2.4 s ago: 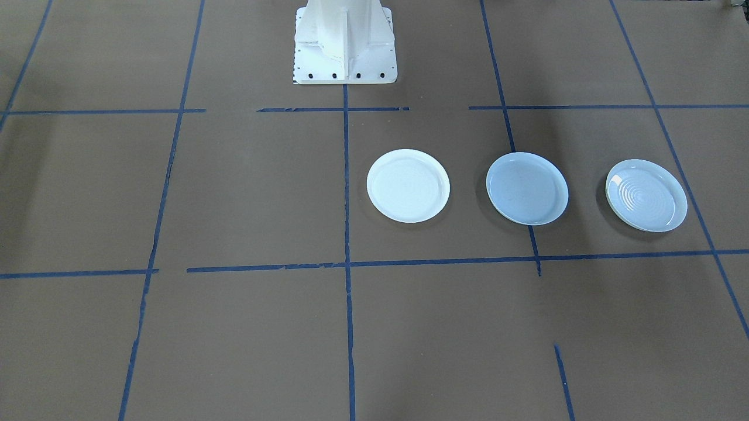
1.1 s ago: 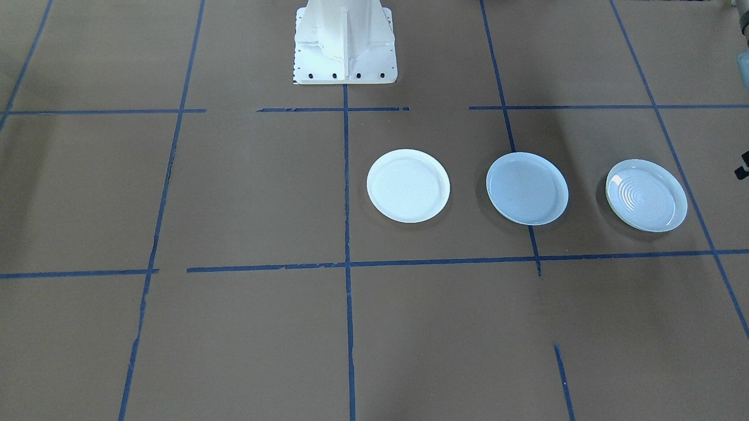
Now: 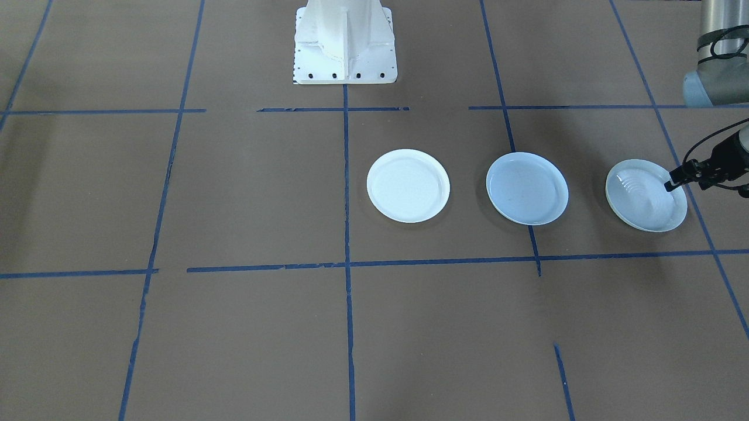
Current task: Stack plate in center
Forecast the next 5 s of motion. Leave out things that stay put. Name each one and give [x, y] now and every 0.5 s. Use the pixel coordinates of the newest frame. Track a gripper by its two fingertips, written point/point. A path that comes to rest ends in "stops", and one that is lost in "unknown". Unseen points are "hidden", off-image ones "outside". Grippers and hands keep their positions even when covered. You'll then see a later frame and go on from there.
light blue plate: [646, 195] [646, 195] [642, 191] [638, 185] [627, 182] [591, 185] [555, 189] [534, 190] [528, 188] stops
black gripper: [665, 185]/[668, 191] [664, 185]/[667, 191] [664, 181]/[668, 187] [665, 176]/[669, 182] [658, 173]/[662, 179] [622, 173]/[625, 178] [585, 172]/[589, 178] [555, 172]/[559, 179] [528, 173]/[532, 180] [488, 173]/[492, 180] [448, 172]/[451, 179]

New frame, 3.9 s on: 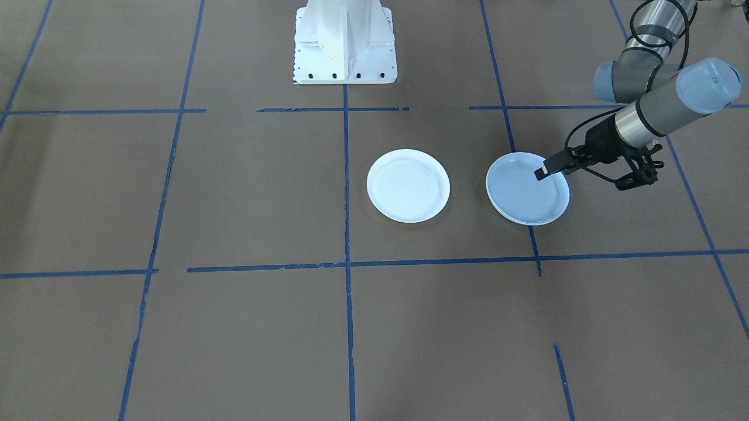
white plate: [408, 186] [408, 186] [408, 186] [408, 186] [405, 187] [404, 183] [421, 175] [473, 169] [513, 164] [531, 168] [537, 177]
black gripper: [535, 173]/[538, 180] [495, 173]/[498, 180] [454, 172]/[458, 179] [427, 172]/[431, 179] [432, 172]/[436, 178] [436, 168]/[440, 174] [455, 161]/[458, 168] [508, 158]/[511, 165] [547, 156]/[550, 162] [565, 160]/[568, 166] [571, 167]/[574, 173]

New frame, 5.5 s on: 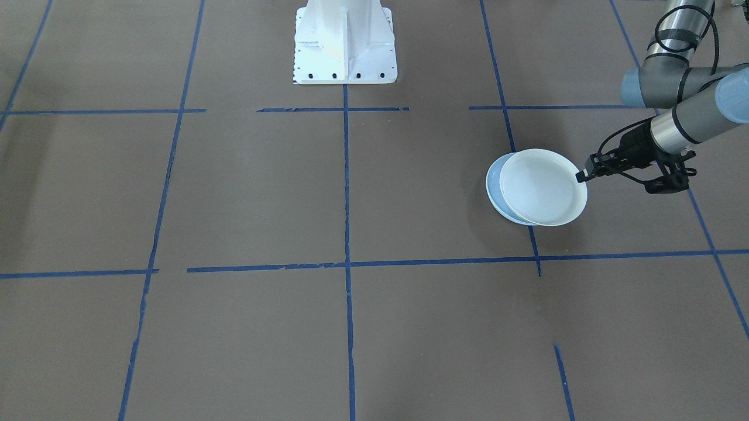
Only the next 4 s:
white plate: [543, 187] [534, 186] [527, 186] stops

